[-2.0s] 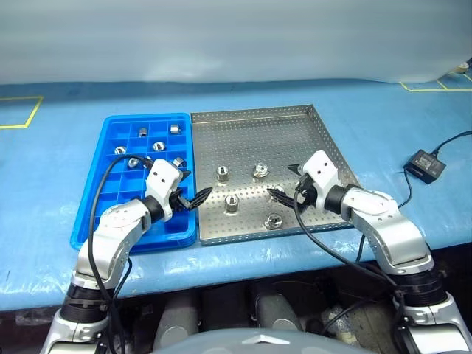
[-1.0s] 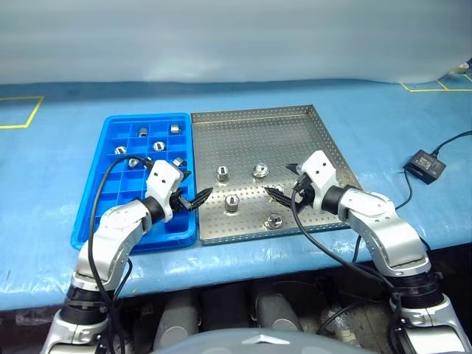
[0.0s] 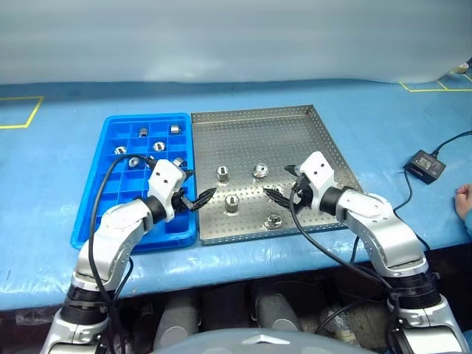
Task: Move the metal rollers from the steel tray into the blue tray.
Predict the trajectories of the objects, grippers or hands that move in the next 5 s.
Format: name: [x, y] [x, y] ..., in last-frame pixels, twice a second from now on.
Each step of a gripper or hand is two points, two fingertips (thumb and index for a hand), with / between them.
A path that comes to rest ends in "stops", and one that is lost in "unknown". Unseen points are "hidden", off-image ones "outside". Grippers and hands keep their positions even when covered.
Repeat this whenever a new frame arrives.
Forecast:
shiny metal roller: [232, 203] [228, 201] [223, 202] [221, 201] [174, 162] hidden hidden [109, 186] [105, 189] [107, 187] [102, 190]
shiny metal roller: [223, 173] [218, 173] [212, 173] [212, 173] [218, 173] [232, 173] [230, 173] [221, 173] [218, 173] [218, 173] [217, 179]
shiny metal roller: [260, 170] [256, 170] [250, 169] [249, 169] [255, 170] [271, 169] [268, 170] [257, 170] [256, 170] stops
shiny metal roller: [276, 192] [272, 191] [267, 190] [265, 190] [271, 191] hidden hidden [274, 192] hidden hidden hidden
shiny metal roller: [274, 221] [270, 219] [265, 218] [264, 218] [268, 219] [282, 222] [280, 222] [270, 220] stops
blue compartment tray: [140, 179] [135, 182] [128, 187] [128, 187] [135, 182] [156, 176] [150, 176] [137, 181] [136, 182] [136, 182] [130, 185]
left gripper: [195, 171]/[217, 188] [223, 187]/[240, 208] [221, 193]/[235, 210] [219, 194]/[229, 203] [171, 157]/[182, 164] [103, 174]/[121, 176] [124, 146]/[150, 147] [204, 156]/[223, 171] [209, 164]/[223, 174] [217, 167]/[228, 183] [214, 172]/[226, 185]
right gripper: [284, 167]/[263, 189] [281, 175]/[260, 196] [282, 176]/[260, 198] [280, 176]/[259, 198] [254, 174]/[237, 201] [246, 171]/[230, 199] [252, 171]/[234, 199] [257, 173]/[238, 200] [252, 181]/[233, 206] [248, 181]/[229, 206] [252, 184]/[234, 210]
human hand: [459, 201]/[457, 191] [452, 194]/[449, 185] [445, 193]/[440, 181] [441, 235]/[437, 188] [448, 244]/[445, 196] [465, 265]/[466, 215] [462, 262]/[462, 212] [450, 247]/[448, 200] [449, 244]/[445, 197] [449, 244]/[445, 197] [446, 240]/[441, 193]

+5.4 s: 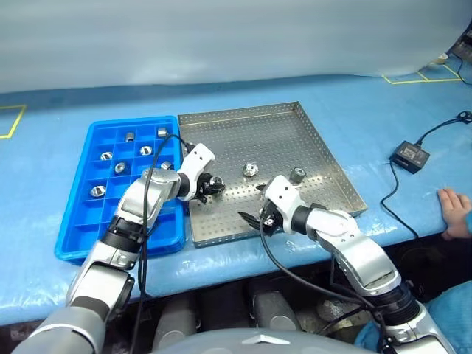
shiny metal roller: [97, 192] hidden [124, 176] [123, 176] [123, 176] [126, 176] [125, 176] [126, 176] [132, 175] [132, 176] [127, 179]
shiny metal roller: [216, 183] [176, 158] [126, 180] [113, 202] [110, 219] [110, 221] [110, 222] [111, 222] [119, 220] [119, 221] hidden
shiny metal roller: [251, 169] [260, 170] hidden hidden hidden hidden hidden hidden hidden hidden [273, 173]
shiny metal roller: [268, 221] [275, 221] [283, 224] [285, 224] [285, 225] [285, 225] [285, 225] [286, 225] [288, 226] [287, 226] [284, 225]
blue compartment tray: [126, 187] [137, 181] [153, 175] [155, 174] [154, 174] [155, 174] [155, 174] [156, 174] [163, 172] [162, 173] [157, 175]
left gripper: [211, 176]/[225, 187] [168, 152]/[186, 161] [118, 176]/[136, 182] [80, 188]/[105, 189] [35, 187]/[74, 183] [19, 200]/[58, 197] [41, 200]/[80, 199] [59, 202]/[98, 201] [82, 196]/[121, 198] [98, 178]/[136, 179] [190, 140]/[220, 151]
right gripper: [256, 187]/[238, 212] [248, 178]/[232, 206] [245, 174]/[229, 203] [245, 171]/[229, 200] [245, 169]/[229, 197] [246, 167]/[230, 195] [247, 166]/[230, 193] [247, 165]/[230, 192] [248, 162]/[230, 189] [257, 161]/[238, 184] [278, 161]/[258, 177]
human hand: [443, 236]/[438, 190] [455, 249]/[451, 202] [468, 266]/[467, 217] outside outside outside outside outside outside outside outside

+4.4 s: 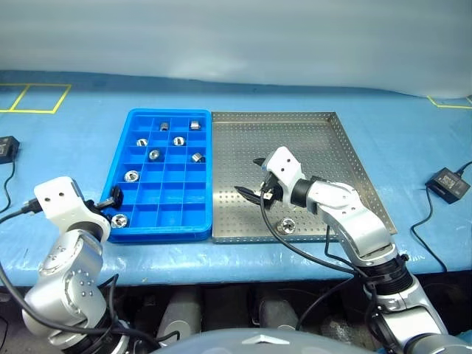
shiny metal roller: [132, 176] [131, 177] [113, 185] [74, 210] [66, 216] [65, 217] [74, 209] hidden hidden [119, 183] [115, 184]
shiny metal roller: [119, 221] hidden [102, 234] [70, 264] [64, 271] [63, 272] hidden hidden hidden [107, 230] [104, 232]
shiny metal roller: hidden [277, 174] [260, 170] [231, 169] [223, 167] [221, 166] [191, 162] [147, 181] [139, 195] [138, 200] [134, 200]
shiny metal roller: hidden [291, 198] [277, 192] [247, 187] [242, 187] [241, 187] [248, 187] [280, 192] hidden [287, 191] [284, 191]
shiny metal roller: [287, 226] [286, 226] [274, 221] [248, 215] [243, 215] [242, 215] [249, 215] [276, 221] stops
blue compartment tray: [162, 173] [161, 173] [142, 180] [105, 199] [99, 203] [97, 204] [106, 198] [146, 178] [150, 177] [148, 177] [145, 178]
left gripper: [77, 188]/[117, 187] [179, 139]/[212, 148] [232, 145]/[256, 160] [232, 153]/[256, 166] [221, 158]/[237, 168] [217, 159]/[229, 167] [187, 155]/[203, 162] [142, 176]/[162, 181] [133, 186]/[153, 187] [212, 164]/[235, 181] [215, 173]/[237, 189]
right gripper: [252, 161]/[234, 187] [274, 160]/[256, 175] [294, 165]/[265, 185] [302, 170]/[271, 190] [303, 168]/[272, 186] [296, 172]/[268, 190] [274, 170]/[251, 191] [250, 164]/[231, 191] [252, 164]/[233, 190] [282, 169]/[260, 184] [283, 175]/[267, 189]
human hand: outside outside [455, 250]/[451, 203] [414, 210]/[406, 168] [407, 204]/[397, 163] [406, 203]/[395, 162] [417, 212]/[407, 169] [459, 254]/[456, 206] [464, 259]/[462, 211] [462, 256]/[459, 208] [458, 252]/[455, 205]

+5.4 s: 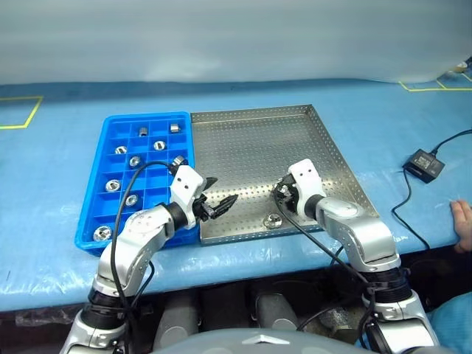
shiny metal roller: [131, 200] [138, 196] [145, 193] hidden hidden [135, 197] [133, 198] [131, 199] [131, 199] [132, 199] [137, 196]
shiny metal roller: [281, 190] [219, 164] [182, 164] [176, 173] hidden hidden hidden [159, 178] [169, 170] [214, 174] [236, 184]
shiny metal roller: [274, 221] [277, 222] hidden hidden hidden [276, 221] [275, 221] [274, 221] [275, 216] [261, 208] [210, 210]
blue compartment tray: [142, 179] [151, 177] [158, 174] [159, 173] [155, 175] [147, 177] [144, 178] [141, 179] [141, 179] [142, 179] [149, 177]
left gripper: [218, 179]/[238, 195] [147, 171]/[175, 177] [128, 177]/[158, 181] [151, 180]/[179, 187] [170, 176]/[195, 186] [176, 172]/[201, 182] [201, 176]/[224, 189] [223, 179]/[243, 195] [219, 181]/[241, 196] [208, 181]/[230, 196] [165, 181]/[190, 190]
right gripper: [285, 180]/[272, 194] [227, 158]/[211, 171] [191, 158]/[175, 172] [183, 150]/[168, 170] [209, 145]/[190, 169] [247, 150]/[222, 170] [263, 176]/[240, 195] [276, 199]/[257, 218] [280, 203]/[264, 217] [267, 200]/[250, 211] [217, 201]/[200, 216]
human hand: [455, 249]/[451, 202] [463, 258]/[460, 211] outside outside outside [462, 257]/[458, 209] [378, 184]/[373, 159] [251, 129]/[248, 122] [202, 149]/[198, 143] [209, 167]/[204, 163] outside

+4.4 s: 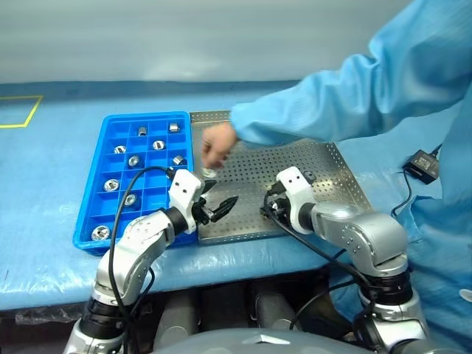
shiny metal roller: [111, 185] hidden hidden hidden hidden [113, 185] [107, 188] [109, 187] [112, 185] [121, 180] [131, 176]
shiny metal roller: [100, 233] hidden hidden hidden hidden hidden [97, 237] [97, 236] [100, 233] [108, 227] hidden
shiny metal roller: [131, 199] [136, 197] [142, 194] [143, 193] [142, 194] [132, 199] [126, 202] [128, 201] [128, 201] hidden [151, 190]
shiny metal roller: [209, 173] [231, 182] [253, 192] [254, 192] hidden [243, 193] [240, 192] [240, 189] [227, 179] [182, 172] [174, 172]
shiny metal roller: [271, 208] [220, 210] [169, 212] [170, 213] [170, 221] hidden hidden hidden hidden [163, 218] [168, 216]
blue compartment tray: [141, 179] [148, 177] [155, 175] [157, 174] [155, 175] [144, 178] [137, 181] [139, 180] [141, 179] [151, 176] [161, 173]
left gripper: [217, 181]/[238, 197] [174, 181]/[198, 191] [131, 181]/[158, 185] [135, 182]/[162, 188] [154, 177]/[182, 185] [199, 169]/[220, 183] [197, 177]/[218, 191] [191, 180]/[213, 194] [177, 186]/[201, 198] [160, 190]/[186, 199] [153, 193]/[182, 201]
right gripper: [277, 200]/[260, 210] [227, 201]/[210, 215] [177, 202]/[160, 220] [179, 198]/[163, 218] [203, 180]/[186, 203] [262, 170]/[242, 181] [249, 182]/[231, 192] [246, 182]/[232, 191] [234, 172]/[218, 179] [190, 164]/[174, 177] [180, 162]/[166, 174]
human hand: [209, 167]/[204, 163] outside outside outside outside outside outside outside outside [456, 230]/[450, 226] [271, 175]/[262, 170]

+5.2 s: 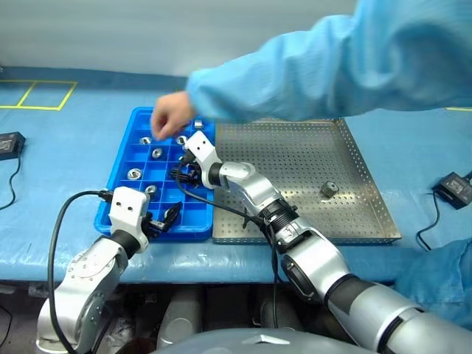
shiny metal roller: [134, 174] [129, 165] [227, 164] [255, 174] [238, 181] [230, 181] [225, 172] [204, 159] hidden hidden [103, 190]
shiny metal roller: hidden [120, 218] [105, 229] [98, 236] [87, 245] [79, 253] [76, 255] [78, 254] hidden hidden [94, 238]
shiny metal roller: [151, 190] hidden [130, 200] [128, 201] [116, 208] [107, 214] [104, 216] [109, 213] [120, 206] [132, 199] [128, 201]
shiny metal roller: [177, 173] [177, 174] [163, 177] [156, 179] [144, 184] [135, 188] [132, 189] [137, 188] [148, 183] [159, 179] [157, 179]
shiny metal roller: [170, 215] [173, 215] hidden hidden [136, 232] [134, 234] [132, 235] hidden hidden [159, 218] hidden
blue compartment tray: [164, 172] [164, 172] [148, 177] [139, 180] [127, 186] [117, 191] [114, 193] [118, 191] [131, 185] [143, 179] [140, 180]
left gripper: [151, 195]/[181, 202] [175, 187]/[200, 196] [197, 176]/[220, 188] [214, 168]/[237, 181] [225, 171]/[244, 182] [226, 174]/[241, 183] [219, 166]/[235, 172] [187, 154]/[206, 160] [150, 157]/[173, 161] [113, 160]/[140, 161] [177, 162]/[201, 173]
right gripper: [181, 160]/[169, 173] [214, 156]/[196, 173] [279, 161]/[259, 171] [306, 166]/[285, 174] [302, 169]/[282, 179] [298, 169]/[278, 180] [288, 169]/[267, 179] [260, 174]/[239, 181] [253, 177]/[232, 186] [245, 180]/[225, 191] [276, 169]/[256, 180]
human hand: [160, 138]/[153, 134] [131, 165]/[122, 161] [228, 162]/[221, 158] [346, 170]/[338, 165] [412, 185]/[411, 180] [418, 188]/[423, 184] [415, 186]/[420, 182] [418, 190]/[423, 184] outside outside outside

